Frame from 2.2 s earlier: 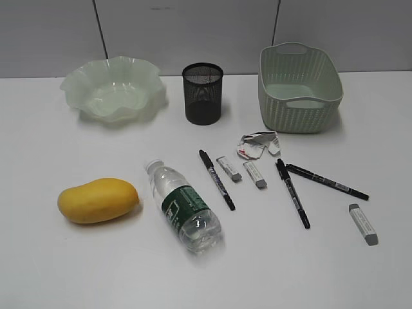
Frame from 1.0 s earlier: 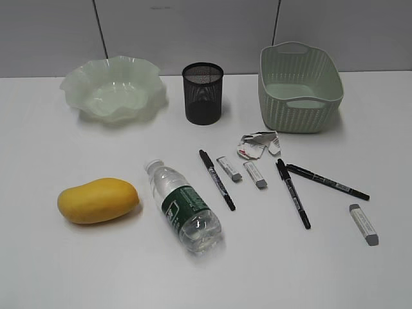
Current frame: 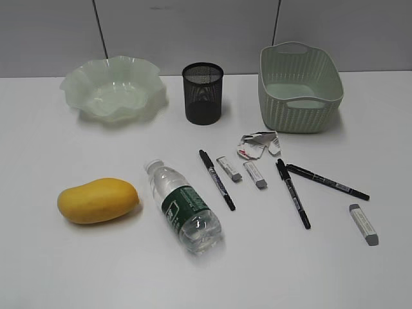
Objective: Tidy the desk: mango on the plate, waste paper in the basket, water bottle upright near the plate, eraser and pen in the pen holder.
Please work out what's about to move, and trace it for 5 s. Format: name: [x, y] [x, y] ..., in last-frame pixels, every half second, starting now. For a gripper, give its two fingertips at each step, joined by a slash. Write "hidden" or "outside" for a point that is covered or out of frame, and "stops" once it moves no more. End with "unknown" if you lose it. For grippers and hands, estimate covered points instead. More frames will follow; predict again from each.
yellow mango: [98, 201] [98, 201] [98, 201] [98, 201] [98, 201] [98, 201] [98, 199] [96, 192] [92, 122] [89, 37] [100, 42]
robot's left gripper: outside outside outside [13, 165]/[14, 202] [69, 160]/[68, 187] [78, 167]/[77, 198] [86, 188]/[85, 217] [88, 192]/[86, 219] [75, 119]/[74, 149] outside/[90, 11] [86, 50]/[112, 65]

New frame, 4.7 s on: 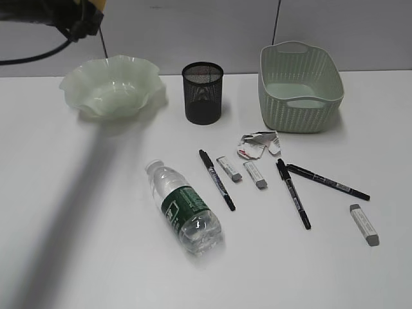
yellow mango: [89, 1] [104, 58] [106, 72] [108, 86] [108, 89] stops
robot's left gripper: [71, 3]/[100, 20] [91, 70]/[115, 84] [100, 65]/[124, 78] [93, 67]/[118, 72] [91, 56]/[117, 60] [66, 48]/[92, 53] [4, 70]/[34, 77] outside outside outside outside
robot's right gripper: outside outside outside outside outside outside outside outside outside [317, 94]/[325, 64] [274, 98]/[271, 71]

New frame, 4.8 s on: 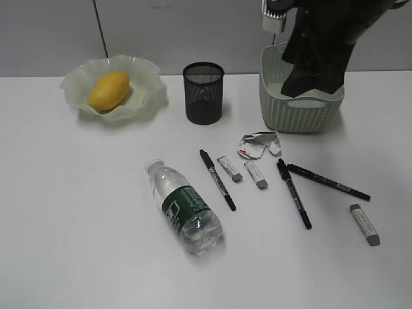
crumpled waste paper: [259, 145] [259, 145] [258, 145] [258, 146] [257, 147] [256, 148] [246, 111] [258, 49] [278, 53] [291, 81] [287, 97]
robot's right gripper: [288, 90]/[289, 61] [270, 114]/[265, 88] [259, 129]/[255, 106] [261, 136]/[256, 118] [260, 139]/[255, 122] [256, 139]/[256, 137] [249, 109]/[248, 108] [256, 37]/[257, 37] [310, 33]/[311, 33] [296, 55]/[318, 51] [304, 56]/[334, 49]

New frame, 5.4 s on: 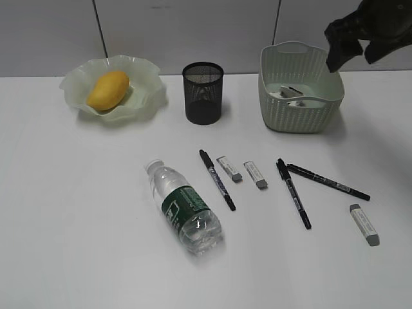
robot's left gripper: outside outside outside outside outside outside outside/[12, 157] [90, 155]/[122, 136] [145, 175]/[177, 150] [147, 187]/[179, 162] [155, 188]/[186, 167]
robot's right gripper: [334, 67]/[369, 60] [403, 83]/outside outside outside outside stops

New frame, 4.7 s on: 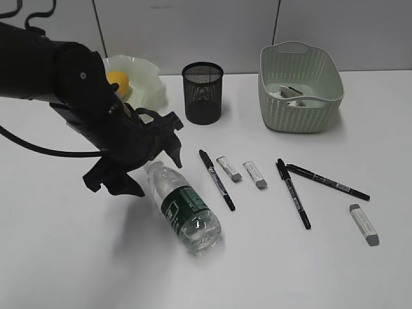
clear water bottle with green label: [184, 207] [182, 211] [179, 214] [169, 204] [136, 167] [90, 107] [44, 78] [37, 76] [50, 78] [56, 91] [70, 112]
robot's left gripper: [144, 189]/[176, 165] [151, 192]/[185, 176] [149, 193]/[183, 179] [154, 202]/[184, 192] [117, 157]/[150, 154] [95, 88]/[128, 92] [25, 61]/[58, 58] [22, 63]/[54, 64] [31, 57]/[59, 58] [47, 81]/[73, 85] [62, 97]/[87, 103]

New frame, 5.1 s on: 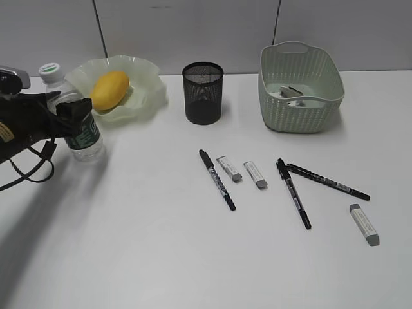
clear water bottle with green label: [73, 114] [81, 117] [78, 117] stops
robot's left gripper: [64, 98]/[89, 104] [72, 99]/[98, 109] [62, 97]/[90, 108] [47, 53]/[78, 65] outside/[14, 38] outside outside stops
robot's right gripper: outside outside outside outside outside outside outside outside outside [371, 118]/[391, 98] [329, 117]/[340, 92]

